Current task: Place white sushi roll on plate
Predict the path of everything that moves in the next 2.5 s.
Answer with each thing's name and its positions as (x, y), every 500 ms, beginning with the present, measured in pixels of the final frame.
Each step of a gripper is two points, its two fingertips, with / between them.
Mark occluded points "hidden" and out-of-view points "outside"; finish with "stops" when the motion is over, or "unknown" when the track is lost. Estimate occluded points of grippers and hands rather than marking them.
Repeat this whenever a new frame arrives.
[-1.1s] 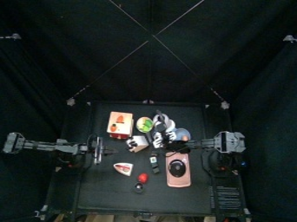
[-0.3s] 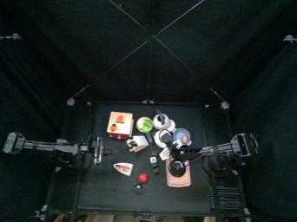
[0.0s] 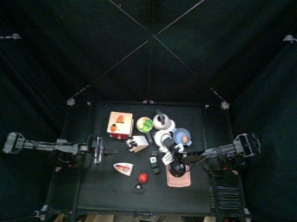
robot's right gripper: (161, 158)/(167, 153) (167, 172)/(171, 165) (172, 180)/(175, 173) (174, 183)/(176, 175) (174, 184)/(177, 174) (172, 188)/(175, 177)

